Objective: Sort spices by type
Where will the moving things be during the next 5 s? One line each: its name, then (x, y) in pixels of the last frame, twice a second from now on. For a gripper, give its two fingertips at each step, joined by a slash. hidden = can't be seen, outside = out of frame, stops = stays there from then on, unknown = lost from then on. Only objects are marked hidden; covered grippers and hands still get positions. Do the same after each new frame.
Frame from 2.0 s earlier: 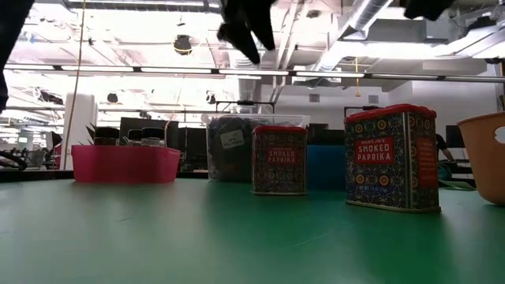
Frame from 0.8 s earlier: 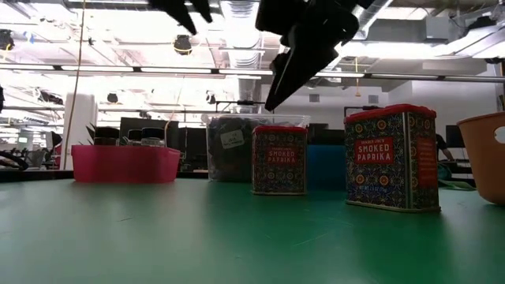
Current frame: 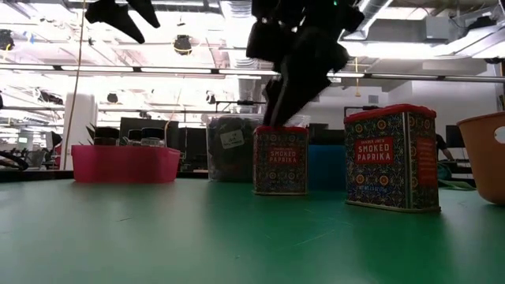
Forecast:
smoked paprika tin: (281, 160) (290, 157) (317, 110) (350, 41) hidden hidden hidden hidden hidden hidden hidden
robot's left gripper: (146, 35)/(159, 21) (139, 40)/(151, 27) (139, 40)/(151, 27) (142, 38)/(155, 27) (147, 35)/(162, 21) stops
robot's right gripper: (275, 124)/(264, 134) (282, 143)/(270, 149) (310, 107)/(297, 118) outside/(382, 8) outside outside outside outside outside outside (459, 9)/(449, 50)

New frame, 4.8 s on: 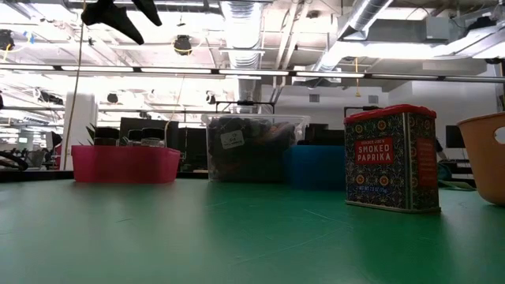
smoked paprika tin: (392, 159) (392, 159) (392, 159) (392, 159) (392, 159) (434, 117) (485, 14) hidden hidden hidden hidden
robot's left gripper: (146, 36)/(161, 20) (145, 36)/(161, 19) (145, 37)/(162, 21) (145, 38)/(161, 21) (145, 38)/(160, 22) (145, 38)/(160, 22) (144, 45)/(163, 28) (147, 44)/(168, 27) stops
robot's right gripper: outside (373, 32)/(381, 72) (355, 73)/(378, 113) (359, 111)/(387, 137) (373, 154)/(391, 165) (431, 117)/(406, 134) outside outside outside outside outside

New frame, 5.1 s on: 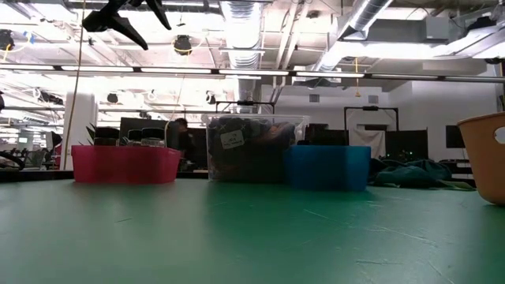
robot's left gripper: (151, 42)/(171, 24) (160, 35)/(177, 17) (180, 28)/(191, 5) (164, 35)/(170, 8) (158, 45)/(162, 18) (156, 67)/(160, 40) (153, 79)/(157, 64) (127, 127)/(132, 122) (104, 149)/(108, 148) stops
robot's right gripper: outside outside outside/(384, 26) (366, 22)/(365, 51) (371, 44)/(373, 68) (396, 46)/(397, 70) (392, 74)/(396, 96) (397, 101)/(405, 117) (399, 107)/(407, 122) stops

